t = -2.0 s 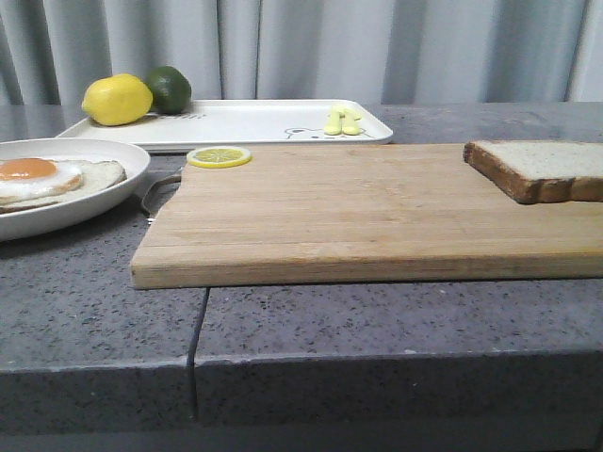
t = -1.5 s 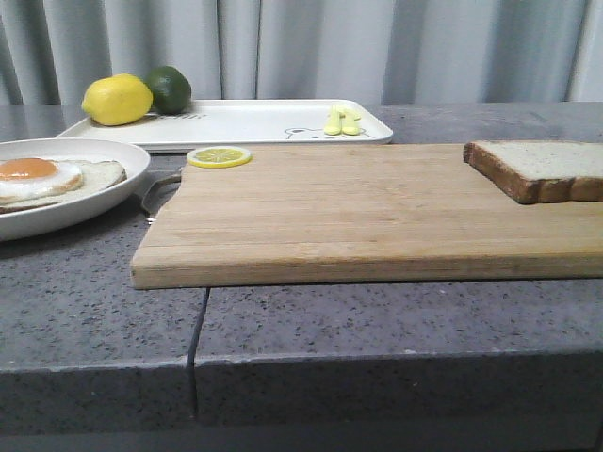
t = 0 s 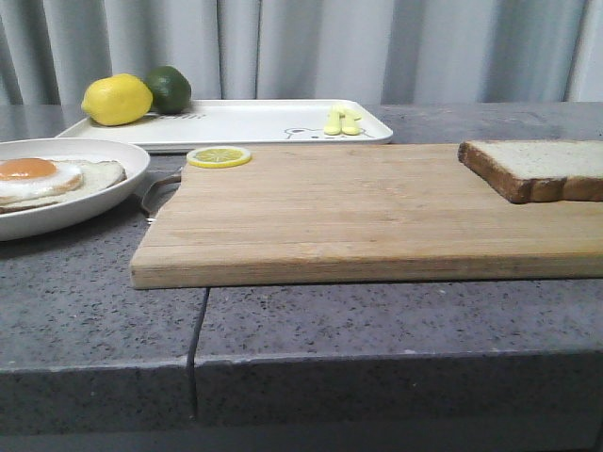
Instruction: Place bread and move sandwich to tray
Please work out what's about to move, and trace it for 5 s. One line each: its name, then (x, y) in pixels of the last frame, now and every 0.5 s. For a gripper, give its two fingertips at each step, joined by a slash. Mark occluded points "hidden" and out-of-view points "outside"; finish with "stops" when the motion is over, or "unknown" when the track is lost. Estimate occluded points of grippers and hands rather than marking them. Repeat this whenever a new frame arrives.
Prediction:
bread slice with brown crust: (549, 170) (545, 108) (315, 48) (113, 11) (36, 70) (26, 124) (35, 129) (45, 135) (51, 149) stops
robot's right gripper: outside outside outside outside (84, 35)/(97, 51) (87, 88)/(99, 103) (85, 90)/(102, 107) (80, 80)/(128, 121) (101, 82)/(148, 121) outside outside

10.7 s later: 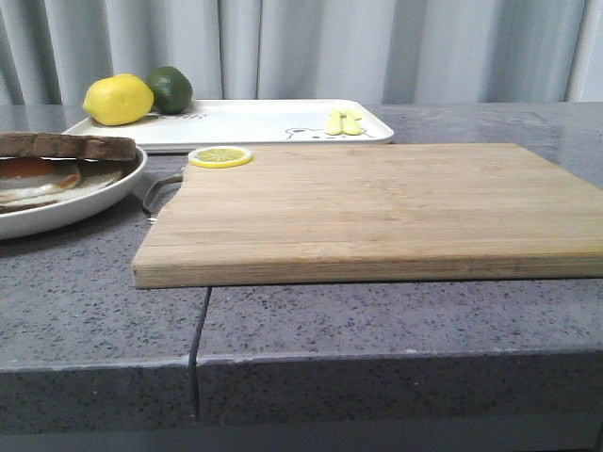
bread slice with brown crust: (47, 146) (54, 134) (74, 35) (140, 10) (203, 19) (236, 54) (243, 84) (244, 92) stops
round white plate: (24, 186) (35, 178) (58, 81) (123, 37) (191, 45) (229, 83) (236, 110) (237, 116) (241, 118) stops
fried egg: (23, 177) (31, 163) (54, 67) (124, 26) (194, 35) (230, 74) (237, 103) (239, 110) (243, 112) stops
pale bread slice: (36, 186) (44, 180) (67, 83) hidden (225, 63) (234, 84) (240, 111) (242, 117) (246, 118) stops
robot's left gripper: outside outside outside outside (143, 8)/(144, 7) (191, 41)/(192, 40) (202, 70)/(203, 69) (204, 81)/(204, 80) (204, 84)/(210, 79) (182, 92)/(201, 72) (130, 20)/(154, 1)

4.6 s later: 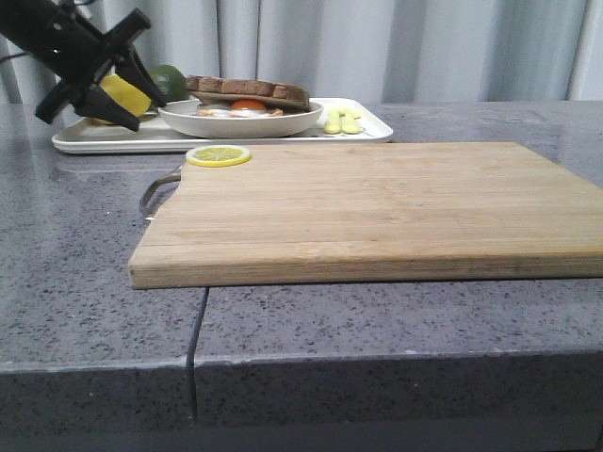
robot's left gripper: (175, 90)/(194, 69) outside outside outside outside outside outside outside outside outside outside

